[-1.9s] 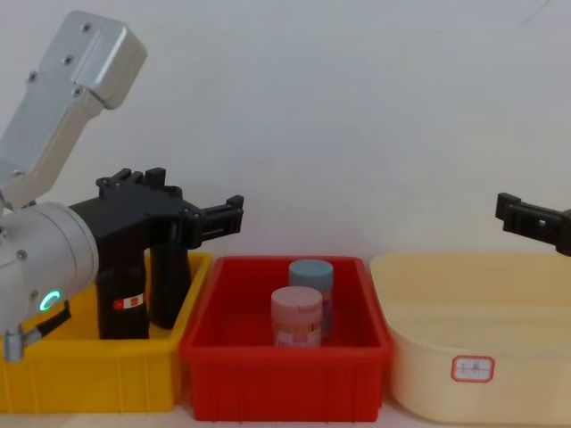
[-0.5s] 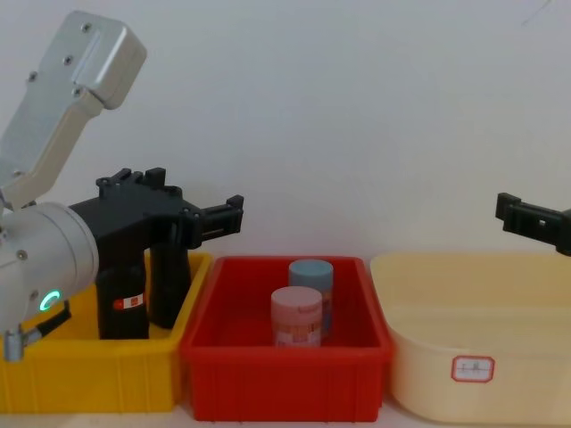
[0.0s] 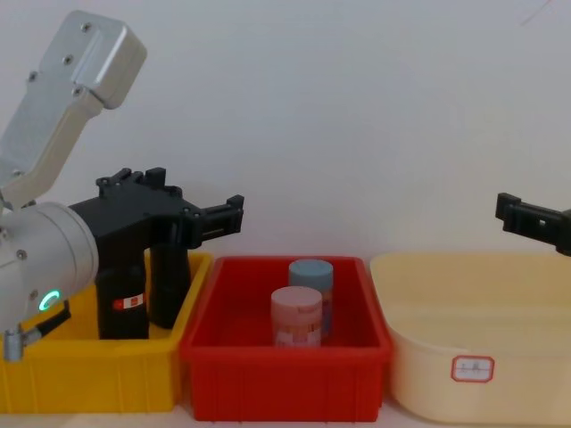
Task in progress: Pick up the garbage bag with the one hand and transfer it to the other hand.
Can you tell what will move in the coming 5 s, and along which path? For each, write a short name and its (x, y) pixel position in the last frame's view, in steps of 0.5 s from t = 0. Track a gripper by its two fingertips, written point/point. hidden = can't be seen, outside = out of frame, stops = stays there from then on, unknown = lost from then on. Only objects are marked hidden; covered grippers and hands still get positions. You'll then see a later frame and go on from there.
black garbage bag roll with label: (120, 288) (120, 288) (120, 288) (120, 288) (120, 288) (120, 288) (120, 288) (127, 287) (126, 275) (138, 205) (167, 133)
robot's left gripper: (163, 175)/(237, 206) (139, 181)/(211, 213) (59, 204)/(126, 238) (31, 221)/(95, 251) (45, 234)/(107, 259) (74, 244)/(133, 266) (105, 257)/(162, 276) (128, 263)/(165, 276) (133, 260)/(158, 268) (137, 190)/(160, 193) (178, 116)/(200, 112)

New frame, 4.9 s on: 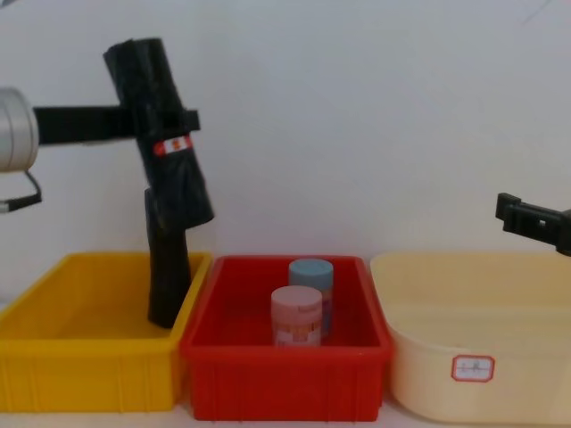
black garbage bag roll with label: (161, 136) (206, 117) (242, 103) (251, 102) (271, 104) (296, 105) (309, 104) (322, 103) (332, 105) (334, 119) (335, 122)
robot's left gripper: (171, 123)/(194, 120) (228, 97)/(251, 93) (253, 91)/(277, 89) (260, 91)/(284, 88) (283, 91)/(307, 88) (313, 93)/(337, 89) (330, 98)/(354, 94) (346, 90)/(371, 84) (352, 90)/(377, 84) (352, 105)/(378, 102) (351, 111)/(376, 109)
robot's right gripper: (498, 201)/outside (498, 201)/outside (484, 201)/(561, 187) (425, 194)/(493, 180) (357, 176)/(419, 166) (317, 163)/(379, 158) (290, 170)/(353, 164) (283, 180)/(345, 172) (283, 182)/(344, 173) (285, 180)/(345, 172) (296, 179)/(333, 174)

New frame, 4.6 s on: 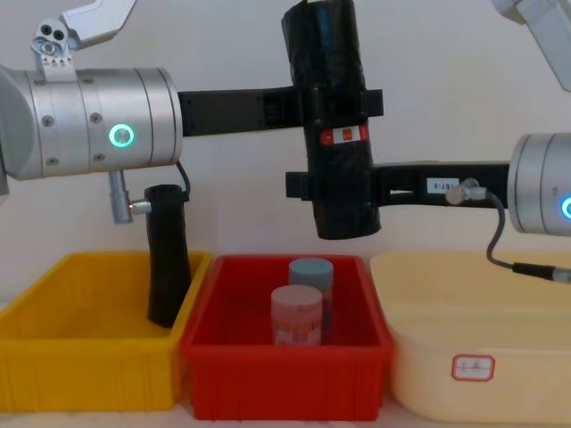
black garbage bag roll with label: (334, 120) (335, 122) (336, 123) (340, 119) (352, 107) (386, 103) (448, 121) (473, 245) (469, 325) (466, 331) (465, 332)
robot's left gripper: (352, 106)/(377, 104) (351, 111)/(376, 110) (347, 114)/(382, 112) (333, 115)/(393, 112) (315, 108)/(373, 103) (279, 97)/(333, 88) (225, 91)/(274, 80) (162, 92)/(211, 81) (135, 94)/(185, 84) (127, 94)/(177, 84) (118, 138)/(171, 132)
robot's right gripper: (286, 180)/(343, 172) (298, 179)/(332, 174) (299, 178)/(332, 173) (308, 167)/(340, 164) (320, 152)/(353, 150) (348, 145)/(381, 145) (413, 148)/(446, 149) (466, 192)/(501, 192) (472, 216)/(534, 212) (475, 222)/(543, 218) (477, 224)/(545, 220)

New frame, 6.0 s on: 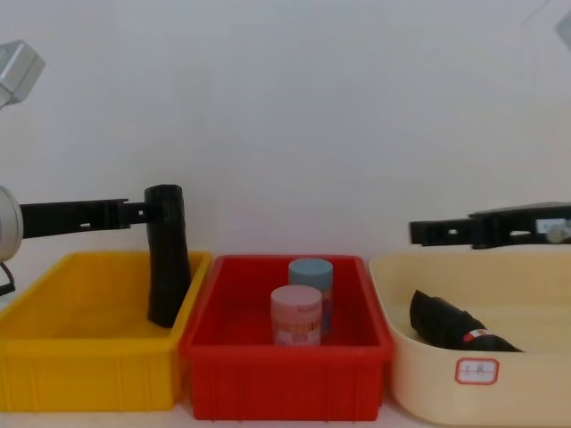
pink-lidded toothpick jar: (297, 329) (297, 329) (297, 329) (297, 329) (297, 329) (297, 329) (297, 329) (297, 328) (302, 310) (338, 235) (426, 187)
robot's right gripper: (415, 229)/(476, 217) (323, 232)/(381, 214) (295, 249)/(352, 226) (286, 281)/(339, 256) (272, 297)/(323, 270) (265, 311)/(315, 284) (261, 323)/(311, 295) (267, 323)/(301, 304) (269, 313)/(302, 296) (306, 215)/(342, 206) (409, 150)/(448, 147)

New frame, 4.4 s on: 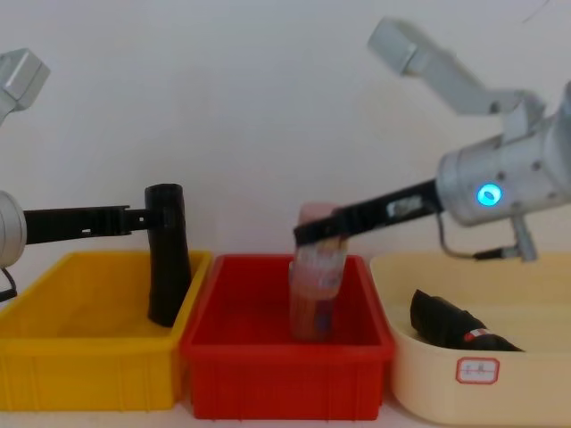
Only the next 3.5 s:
pink-lidded toothpick jar: (319, 251) (413, 174) (477, 238) (540, 302) (566, 328) stops
robot's left gripper: (111, 215)/(170, 216) (111, 215)/(170, 216) (111, 215)/(170, 216) (111, 215)/(170, 216) (111, 215)/(170, 216) (126, 208)/(183, 209) (174, 177)/(228, 178) (216, 169)/(268, 168)
robot's right gripper: (292, 240)/(327, 229) (386, 155)/(424, 151) (488, 184)/(530, 180) (541, 273)/outside (543, 304)/outside (544, 289)/outside (535, 222)/outside (478, 180)/(549, 170)

